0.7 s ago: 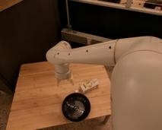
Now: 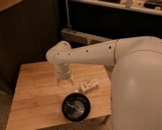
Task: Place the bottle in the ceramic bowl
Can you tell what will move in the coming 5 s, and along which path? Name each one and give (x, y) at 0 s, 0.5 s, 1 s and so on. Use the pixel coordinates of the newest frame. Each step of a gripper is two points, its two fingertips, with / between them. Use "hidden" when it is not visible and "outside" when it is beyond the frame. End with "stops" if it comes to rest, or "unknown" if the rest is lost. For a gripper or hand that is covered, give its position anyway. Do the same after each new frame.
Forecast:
clear bottle with white cap and label: (88, 86) (88, 86) (88, 86) (88, 86) (88, 86) (88, 86) (88, 86) (88, 86) (88, 86) (87, 87) (85, 87)
robot's right gripper: (58, 84)/(73, 83) (58, 84)/(73, 83) (58, 84)/(73, 83) (58, 84)/(73, 83) (63, 80)/(78, 80) (78, 78)/(92, 82) (84, 83)/(96, 89) (84, 84)/(95, 91) (83, 83)/(94, 90) (81, 83)/(92, 90) (81, 85)/(89, 89)

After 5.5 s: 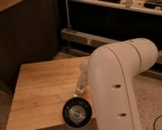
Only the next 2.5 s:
clear bottle with white cap and label: (81, 88) (77, 87) (74, 84) (72, 84) (72, 91) (73, 97)
robot's right gripper: (81, 87)/(82, 88) (78, 86)/(79, 87) (77, 81)/(78, 82) (75, 80)/(76, 80) (73, 92)/(74, 92) (70, 98)/(77, 97)

